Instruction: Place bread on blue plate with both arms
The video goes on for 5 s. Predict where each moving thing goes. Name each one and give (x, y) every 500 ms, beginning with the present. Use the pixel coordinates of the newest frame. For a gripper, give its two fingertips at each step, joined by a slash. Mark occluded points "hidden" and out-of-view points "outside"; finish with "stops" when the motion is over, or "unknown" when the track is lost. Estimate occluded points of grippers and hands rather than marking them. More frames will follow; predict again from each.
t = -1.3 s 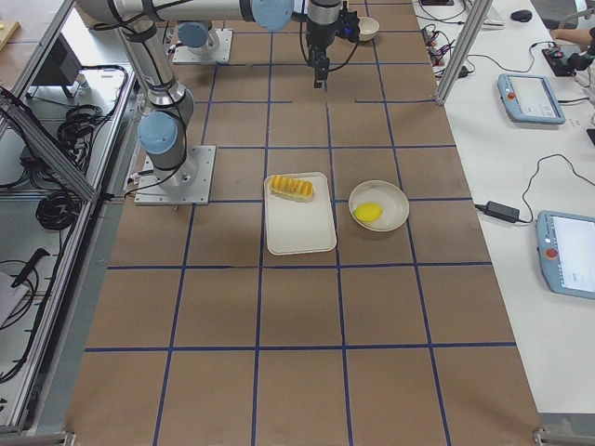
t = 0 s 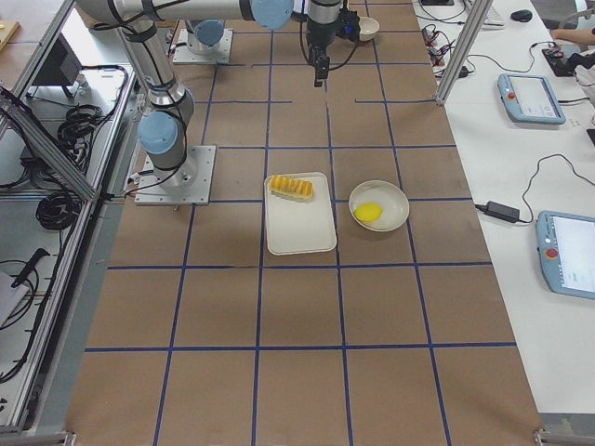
yellow ridged bread: (291, 188) (291, 188) (291, 188) (291, 188) (291, 188) (291, 188) (291, 188) (288, 180) (287, 168) (294, 140) (302, 115)
left gripper: (318, 87)/(321, 81) (310, 117)/(313, 110) (302, 146)/(306, 139) (294, 176)/(298, 168) (293, 183)/(297, 174) (292, 188)/(296, 179) (291, 193)/(295, 183) (290, 186)/(293, 177) (289, 174)/(292, 165) (297, 143)/(299, 135) (306, 118)/(307, 110)

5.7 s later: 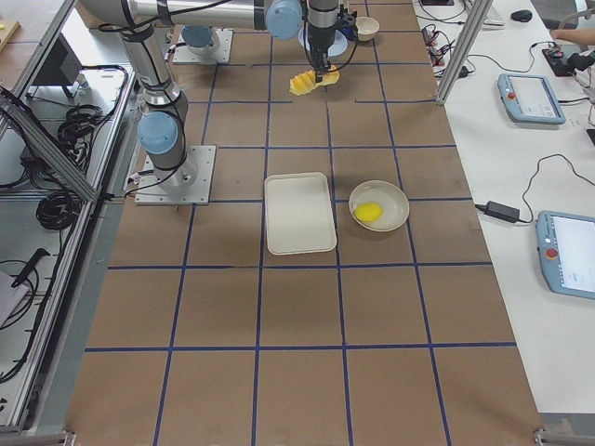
yellow ridged bread: (314, 81) (313, 79) (312, 78) (313, 77) (312, 74) (310, 72) (313, 70) (319, 76) (326, 85) (326, 88) (325, 90)
blue plate: (323, 39) (323, 51) (324, 64) (324, 89) (326, 98) stops
left gripper: (319, 83)/(319, 75) (318, 81)/(318, 74) (318, 79)/(318, 72) (318, 78)/(318, 71) (317, 76)/(317, 69) (315, 73)/(315, 66) (318, 71)/(318, 64) (324, 77)/(323, 71) (332, 85)/(329, 80) (334, 88)/(331, 83) (336, 91)/(333, 85)
right gripper: (323, 23)/(323, 27) (323, 36)/(323, 39) (324, 48)/(324, 52) (324, 71)/(324, 75) (324, 72)/(324, 76) (324, 62)/(324, 65) (325, 55)/(325, 59) (328, 55)/(328, 58) stops

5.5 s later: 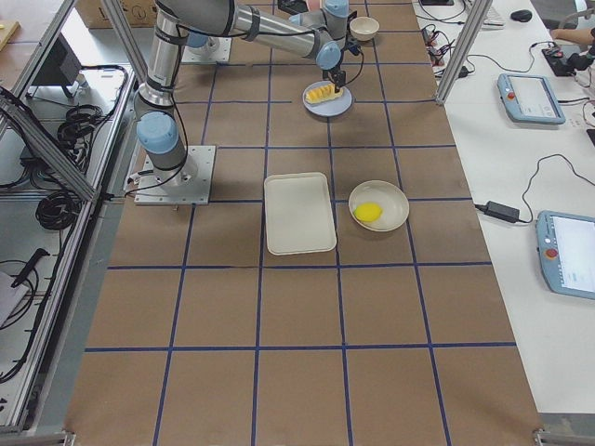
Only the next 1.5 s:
left gripper: (337, 93)/(334, 86) (337, 87)/(335, 81) (337, 82)/(336, 75) (337, 79)/(337, 72)

